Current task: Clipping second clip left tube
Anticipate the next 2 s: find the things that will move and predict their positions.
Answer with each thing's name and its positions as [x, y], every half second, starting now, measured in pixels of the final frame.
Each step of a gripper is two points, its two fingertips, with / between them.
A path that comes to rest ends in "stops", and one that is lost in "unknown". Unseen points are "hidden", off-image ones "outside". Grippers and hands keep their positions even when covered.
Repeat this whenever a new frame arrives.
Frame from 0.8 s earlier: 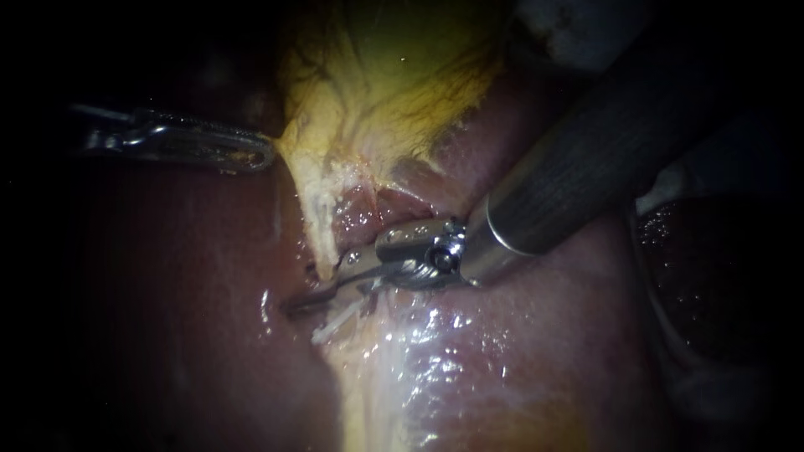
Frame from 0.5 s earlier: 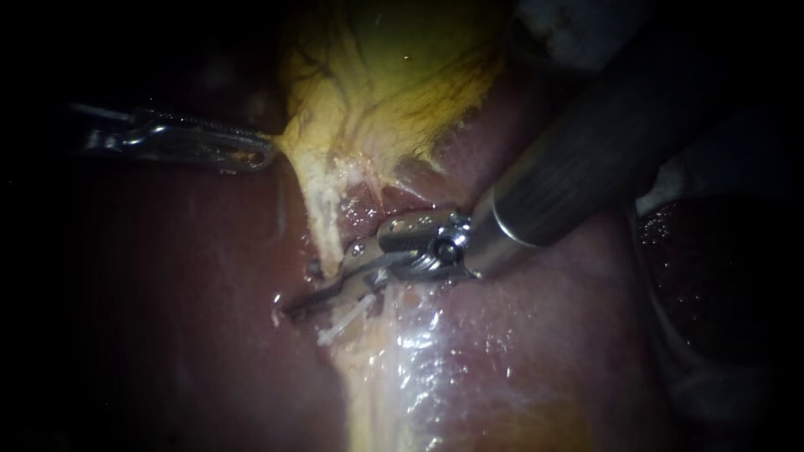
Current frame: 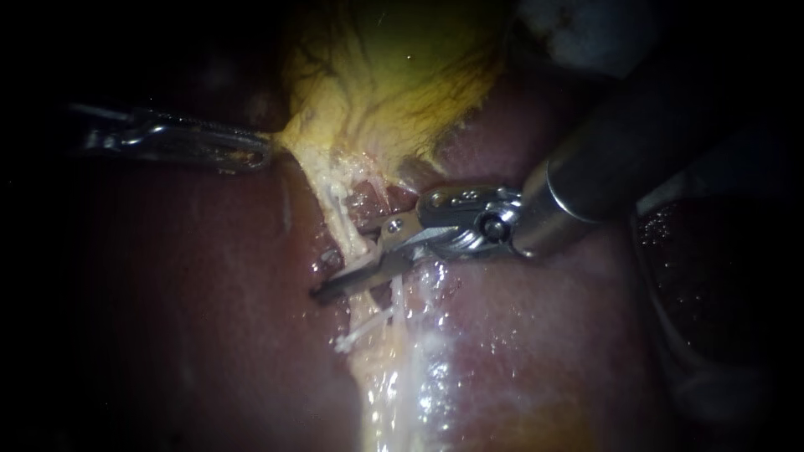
white surgical clip: [344, 270] [350, 285] [334, 316] [338, 339] [328, 344]
pale yellow cystic duct: [354, 252] [343, 256] [333, 259] stops
right gripper: [313, 296]/[328, 259] [328, 326]/[320, 271] [317, 357]/[301, 306] [322, 378]/[304, 331] [306, 374]/[295, 344]

